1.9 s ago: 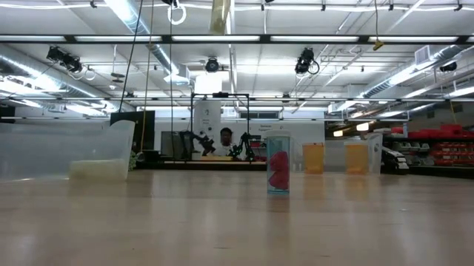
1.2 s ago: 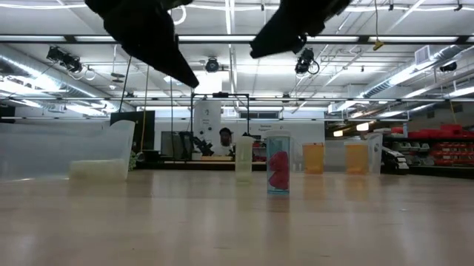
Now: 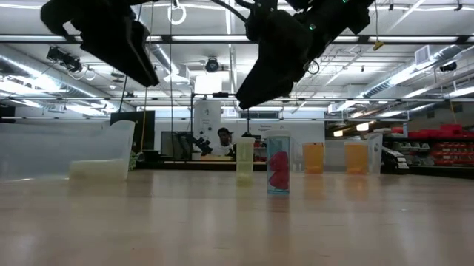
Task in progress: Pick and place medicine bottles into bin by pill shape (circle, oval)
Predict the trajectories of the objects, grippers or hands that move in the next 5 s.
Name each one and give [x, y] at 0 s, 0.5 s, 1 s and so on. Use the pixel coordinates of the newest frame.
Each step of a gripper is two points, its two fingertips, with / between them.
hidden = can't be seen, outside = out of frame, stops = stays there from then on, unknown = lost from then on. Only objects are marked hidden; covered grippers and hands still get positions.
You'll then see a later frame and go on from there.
orange medicine bottle: [96, 168] [96, 168] [96, 168] [96, 168] [96, 168] [96, 168] [96, 168] [97, 160] [151, 114] [204, 68] [238, 40]
robot's left gripper: [158, 83]/[152, 85] [142, 96]/[137, 96] [99, 119]/[97, 123] [111, 143]/[94, 151] [120, 156]/[101, 164] [113, 167]/[93, 172] [107, 168]/[97, 171] [93, 156]/[82, 159] [103, 119]/[94, 120] [192, 76]/[187, 76] [243, 45]/[243, 43]
robot's right gripper: [239, 98]/[243, 106] [234, 87]/[237, 98] [250, 104]/[252, 111] [279, 63]/[276, 73] [289, 23]/[285, 38] [289, 24]/[285, 39] [289, 24]/[285, 39] [289, 24]/[285, 39] [288, 25]/[285, 39] [278, 16]/[275, 29] [267, 9]/[265, 20]

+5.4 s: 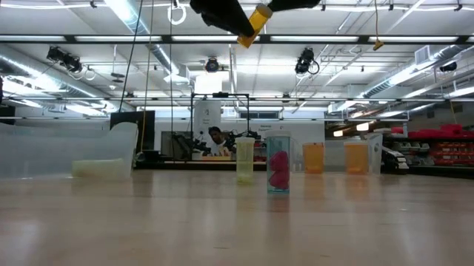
robot's left gripper: [251, 37]/[252, 34] [274, 6]/[277, 1] outside outside outside outside outside outside outside outside [169, 38]/[163, 31]
robot's right gripper: outside/[268, 12] outside outside outside outside outside outside outside outside [273, 6]/[271, 13] [246, 16]/[246, 23]

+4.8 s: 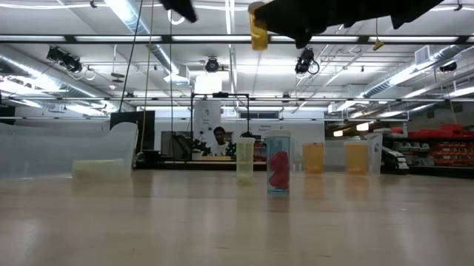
orange medicine bottle: [258, 26] [245, 33] [232, 41] [218, 48] [219, 49] [220, 51] [220, 51] [220, 51] [216, 53] [201, 61] [154, 74]
robot's left gripper: [192, 22]/[187, 10] [175, 40]/[170, 34] [202, 29]/[195, 22] [214, 28]/[208, 20] [221, 38]/[218, 32] [220, 37]/[217, 32] [220, 36]/[217, 32] [220, 36]/[217, 32] [218, 37]/[215, 34] [209, 45]/[205, 41] [162, 60]/[156, 57]
robot's right gripper: [256, 16]/[255, 23] [226, 16]/[226, 23] [215, 39]/[216, 44] [215, 37]/[216, 43] [216, 40]/[216, 45] [216, 42]/[217, 46] [216, 41]/[217, 46] [216, 40]/[217, 46] [217, 42]/[218, 49] [235, 39]/[235, 47] [279, 50]/[276, 58]

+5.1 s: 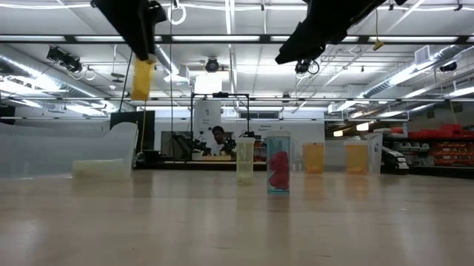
orange medicine bottle: [143, 77] [107, 97] [95, 126] [97, 134] [100, 143] [102, 151] [105, 152] [108, 153] stops
robot's left gripper: [150, 63]/[144, 60] [119, 84]/[111, 85] [102, 114]/[98, 116] [80, 136]/[82, 137] [82, 144]/[85, 144] [114, 135]/[115, 135] [116, 118]/[120, 119] [108, 128]/[113, 130] [104, 139]/[108, 142] [102, 142]/[107, 147] [105, 134]/[109, 139]
robot's right gripper: [282, 53]/[278, 61] [288, 46]/[282, 55] [288, 45]/[282, 53] [284, 39]/[279, 49] [284, 40]/[279, 49] [284, 40]/[279, 49] [287, 35]/[281, 45] [286, 34]/[280, 44] stops

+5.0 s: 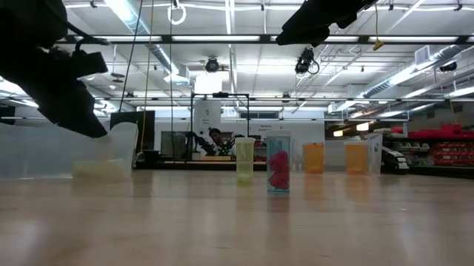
robot's left gripper: [105, 134]/[109, 139] [105, 115]/[109, 121] [88, 135]/[84, 136] [94, 144]/[88, 141] [89, 158]/[77, 161] [87, 158]/[79, 160] [93, 158]/[88, 159] [82, 160]/[78, 161] [88, 160]/[85, 160] [111, 156]/[111, 154] [115, 168]/[115, 168]
robot's right gripper: [285, 32]/[279, 42] [285, 32]/[279, 42] [281, 25]/[275, 36] stops

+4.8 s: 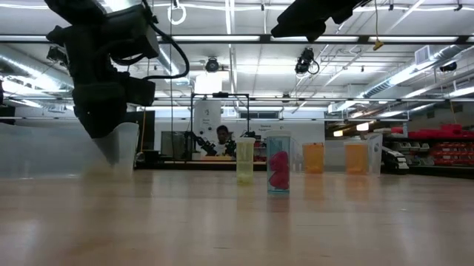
pale yellow medicine bottle: [104, 169] [105, 169] [106, 167] [106, 169] [106, 169] [106, 169] [104, 169] [102, 169] [100, 169] [99, 169] [98, 152]
robot's left gripper: [113, 168]/[113, 167] [116, 168]/[114, 169] [118, 159]/[116, 159] [112, 147]/[110, 146] [111, 151]/[108, 150] [113, 150]/[107, 149] [113, 155]/[106, 154] [109, 175]/[102, 176] [107, 174]/[101, 176] [105, 174]/[100, 175] [100, 159]/[95, 159]

